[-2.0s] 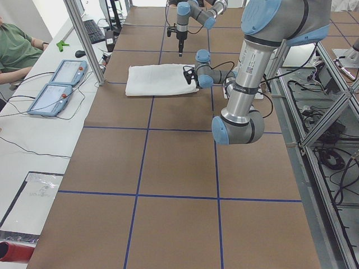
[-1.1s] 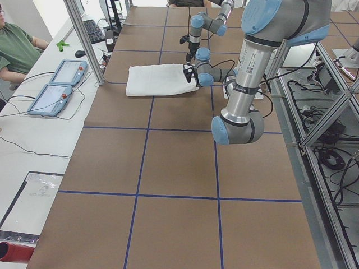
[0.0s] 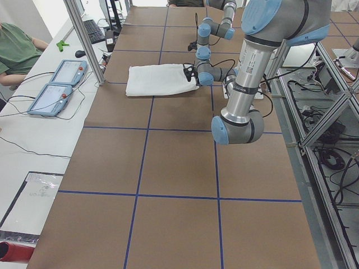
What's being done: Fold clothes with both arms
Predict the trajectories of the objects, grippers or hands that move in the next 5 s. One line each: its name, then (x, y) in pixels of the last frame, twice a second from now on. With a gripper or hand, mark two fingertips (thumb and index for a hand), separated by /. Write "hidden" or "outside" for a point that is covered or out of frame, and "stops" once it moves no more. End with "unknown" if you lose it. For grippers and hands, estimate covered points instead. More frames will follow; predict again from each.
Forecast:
white cloth: (162, 80) (162, 80) (162, 80) (162, 80) (162, 80) (162, 80) (162, 80) (162, 80) (171, 81) (184, 83) (194, 84)
human hand on the left: (26, 76)/(27, 78) (26, 75)/(28, 76) (28, 72)/(30, 73) (30, 69)/(33, 70) (35, 66)/(38, 66) (49, 59)/(52, 60) (63, 51)/(66, 54) (66, 49)/(69, 51) stops
human hand on the right: (47, 45)/(49, 48) (47, 45)/(49, 48) (45, 46)/(48, 48) (44, 46)/(47, 49) (43, 47)/(47, 49) (48, 49)/(52, 51) (53, 51)/(57, 52) stops
robot's left gripper: (198, 85)/(197, 84) (198, 85)/(197, 84) (198, 85)/(197, 85) (197, 85)/(197, 85) (197, 85)/(197, 85) (197, 85)/(197, 84) (197, 85)/(197, 84) (197, 85)/(197, 84) (201, 81)/(201, 80) (217, 74)/(216, 73) (228, 68)/(228, 67)
robot's right gripper: (197, 72)/(203, 65) (197, 72)/(203, 66) (196, 72)/(202, 66) (197, 73)/(201, 68) (197, 73)/(201, 69) (197, 73)/(201, 69) (199, 71)/(199, 71) (198, 70)/(199, 70) (200, 67)/(201, 67) (211, 60)/(211, 60) (217, 56)/(217, 56)

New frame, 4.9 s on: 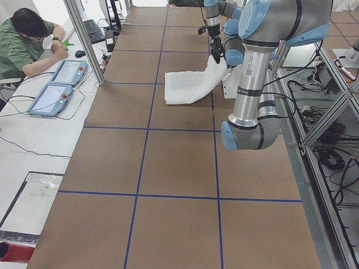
white cloth: (195, 84) (192, 86) (188, 88) (185, 88) (182, 88) (180, 88) stops
human hand on the left: (65, 49)/(68, 52) (65, 49)/(68, 52) (65, 49)/(68, 52) (61, 47)/(64, 49) (57, 44)/(60, 46) (57, 44)/(60, 46) (58, 45)/(60, 47) (59, 45)/(62, 47) (60, 45)/(63, 47) stops
robot's left gripper: (228, 68)/(228, 67) (216, 70)/(216, 69) (194, 78)/(194, 77) (185, 80)/(185, 79) (178, 83)/(178, 82) (173, 85)/(173, 84) (168, 88)/(164, 81) (165, 91)/(160, 80) (150, 104)/(149, 92) (128, 128)/(134, 115) (126, 159)/(136, 144)
robot's right gripper: (218, 56)/(218, 56) (207, 58)/(208, 58) (196, 63)/(197, 63) (186, 67)/(187, 66) (181, 68)/(181, 68) (178, 68)/(179, 68) (169, 67)/(175, 64) (167, 65)/(174, 61) (160, 58)/(165, 53) (153, 31)/(154, 25) (164, 12)/(163, 8)

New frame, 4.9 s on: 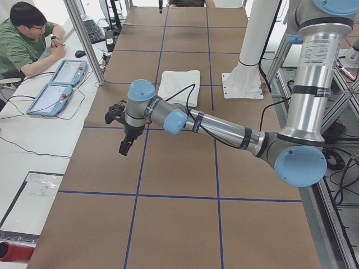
robot's left gripper: (125, 155)/(134, 140) (138, 179)/(147, 162) (143, 193)/(152, 175) (147, 194)/(154, 175) (157, 185)/(164, 167) (162, 187)/(169, 169) (166, 193)/(172, 173) stops
robot's right gripper: (162, 13)/(161, 9) (170, 9)/(170, 5) (171, 9)/(171, 5) (170, 8)/(171, 4) (170, 9)/(171, 5) (171, 9)/(173, 5) (173, 10)/(175, 6) (176, 8)/(177, 4) (180, 5)/(182, 0) stops

